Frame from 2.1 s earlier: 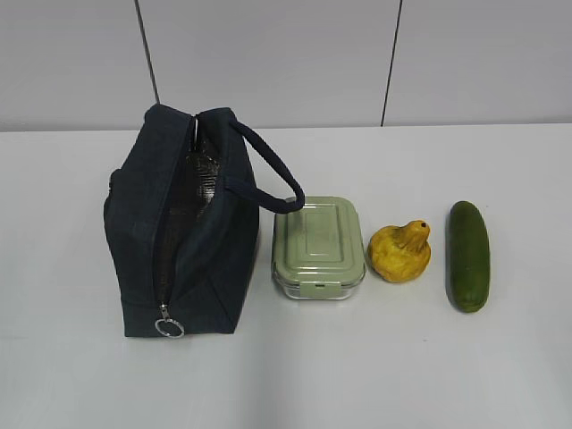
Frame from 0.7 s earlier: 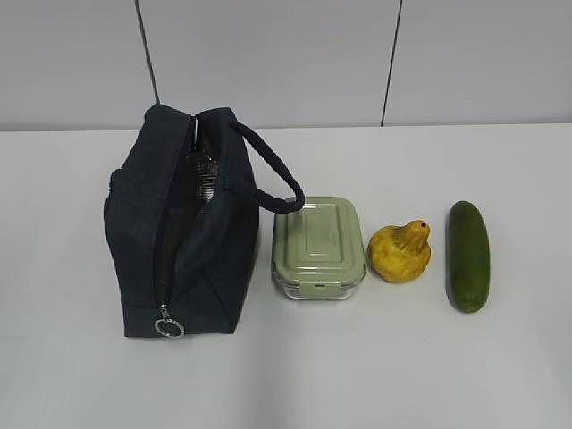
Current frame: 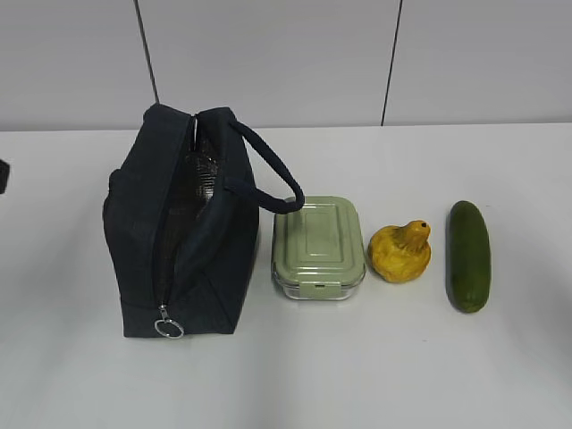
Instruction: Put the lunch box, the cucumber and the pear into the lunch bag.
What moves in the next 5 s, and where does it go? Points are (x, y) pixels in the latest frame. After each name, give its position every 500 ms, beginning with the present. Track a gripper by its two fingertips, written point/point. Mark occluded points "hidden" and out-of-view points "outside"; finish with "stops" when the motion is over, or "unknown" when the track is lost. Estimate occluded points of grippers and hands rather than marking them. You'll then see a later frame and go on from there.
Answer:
green cucumber: (469, 256) (469, 256) (469, 256) (469, 256) (470, 257) (472, 258) (474, 258) (434, 170) (329, 97) (206, 109) (197, 174)
robot's left gripper: outside (83, 192)/(103, 190) (123, 211)/(143, 210) (144, 214)/(145, 214) (144, 214)/(144, 214) (143, 214)/(143, 214) (142, 210)/(142, 210) stops
robot's right gripper: outside (551, 206)/outside (516, 213)/(562, 213) (501, 225)/(546, 225) (451, 221)/(502, 231) (455, 221)/(506, 230) (450, 251)/(497, 258) (454, 200)/(483, 202) (284, 73)/(312, 78) (172, 91)/(202, 98) (189, 178)/(226, 178)

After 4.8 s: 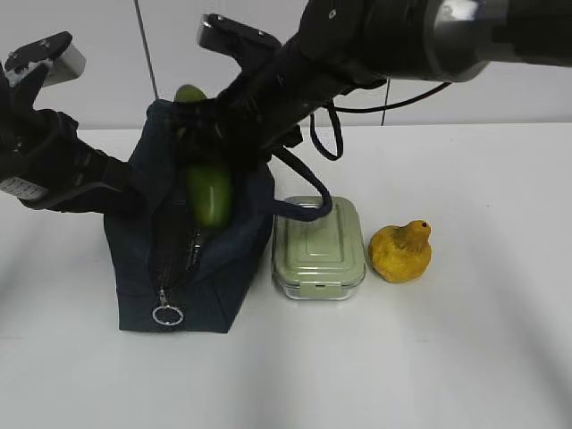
green cucumber: (203, 156) (189, 201) hidden hidden hidden hidden hidden hidden hidden hidden hidden
yellow pear: (399, 253) (399, 253) (399, 253) (399, 253) (399, 253) (399, 251) (391, 205) (247, 80) (185, 146) (197, 222) (196, 225)
robot's right gripper: (183, 157)/(213, 160) (189, 197)/(233, 195) (271, 144)/(313, 131) (391, 216)/(430, 206) (395, 226)/(432, 214) (396, 248)/(422, 239) (407, 200)/(423, 195) (263, 72)/(281, 68) (199, 143)/(216, 138) (195, 179)/(232, 164) (306, 153)/(346, 149)

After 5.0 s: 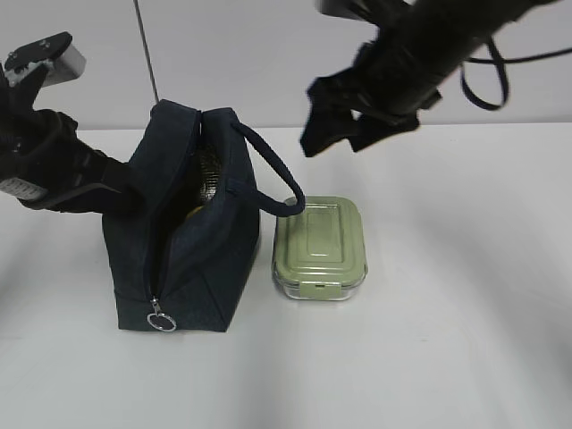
dark blue lunch bag: (181, 220) (181, 220) (181, 220) (181, 220) (181, 220) (181, 220) (181, 220) (181, 220) (181, 220) (183, 220) (194, 219)
yellow pear: (196, 225) (196, 225) (196, 225) (196, 225) (196, 225) (196, 225) (196, 225) (196, 225) hidden (198, 223) (206, 235)
lunch box with green lid: (319, 248) (319, 248) (319, 248) (319, 248) (319, 248) (319, 248) (334, 224) (349, 199) (297, 88) (210, 109) (232, 170)
robot's right gripper: (306, 153)/(346, 149) (360, 211)/(387, 229) (346, 226)/(369, 246) (343, 225)/(365, 243) (336, 236)/(358, 254) (330, 239)/(352, 257) (332, 241)/(347, 253) (365, 194)/(379, 206) (338, 38)/(355, 52) (209, 100)/(239, 104) (256, 170)/(284, 166)

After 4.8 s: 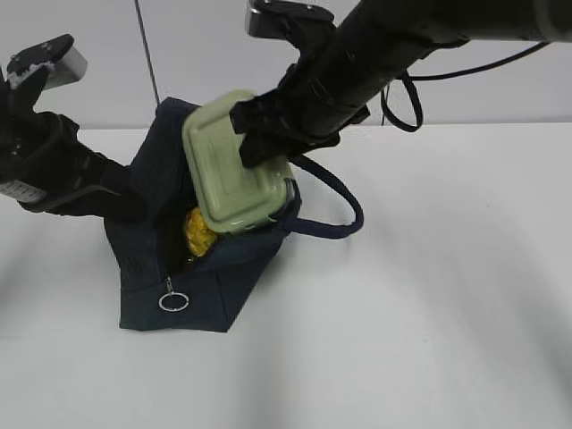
dark blue lunch bag: (194, 219) (193, 219) (181, 223) (171, 226) (172, 226) (179, 223) (239, 221) (289, 224) stops
yellow pear: (206, 231) (204, 244) hidden hidden hidden hidden hidden hidden hidden hidden hidden
lunch box with green lid: (238, 163) (219, 184) (202, 204) (185, 223) (188, 223) (193, 223) (245, 230) (289, 238) stops
robot's left gripper: (142, 212)/(142, 212) (142, 213)/(142, 213) (142, 215)/(142, 215) (141, 216)/(141, 216) (141, 216)/(141, 216) (144, 209)/(144, 209) (200, 185)/(200, 185) (228, 196)/(237, 197) (200, 138)/(229, 141) (165, 154)/(198, 165) (145, 230)/(169, 241)
robot's right gripper: (248, 155)/(276, 151) (217, 175)/(245, 170) (164, 196)/(204, 182) (188, 110)/(232, 97) (191, 161)/(227, 151) (245, 160)/(246, 160) (331, 183)/(332, 183) (336, 178)/(348, 175) (311, 142)/(360, 127) (285, 233)/(335, 198) (327, 314)/(366, 283)

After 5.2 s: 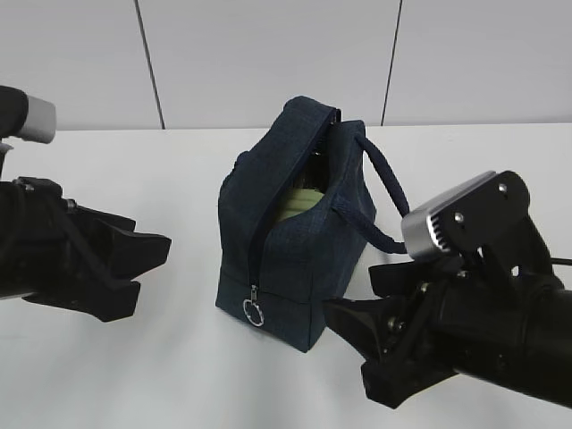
robot's left gripper: (145, 238)/(168, 249) (147, 257)/(170, 270) (147, 259)/(170, 272) (147, 259)/(170, 271) (147, 259)/(170, 271) (147, 258)/(170, 270) (147, 258)/(169, 270) (147, 258)/(169, 270) (147, 258)/(169, 270) (146, 259)/(169, 268) (183, 241)/(199, 247)
robot's right gripper: (329, 315)/(367, 285) (271, 385)/(292, 359) (260, 362)/(282, 342) (255, 342)/(278, 325) (250, 333)/(272, 317) (247, 333)/(266, 320) (251, 324)/(259, 318) (255, 320)/(255, 320) (251, 255)/(251, 255) (241, 199)/(241, 199) (248, 202)/(248, 202)

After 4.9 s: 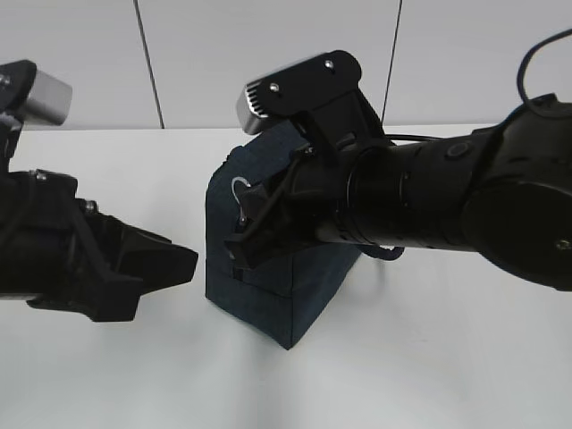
robot's left gripper: (177, 258)/(194, 265) (133, 187)/(144, 187) (169, 214)/(181, 225) (196, 188)/(208, 201) (231, 217)/(233, 220) (233, 221)/(234, 221) (235, 230)/(235, 230) (235, 233)/(235, 234) (234, 239)/(234, 239) (233, 239)/(234, 239) (195, 254)/(207, 265)
robot's right gripper: (248, 202)/(248, 202) (250, 205)/(250, 205) (251, 205)/(251, 205) (251, 205)/(251, 205) (251, 206)/(251, 206) (257, 172)/(257, 172) (310, 111)/(310, 111) (337, 91)/(337, 91) (349, 111)/(349, 111) (350, 149)/(351, 149) (344, 91)/(384, 89)

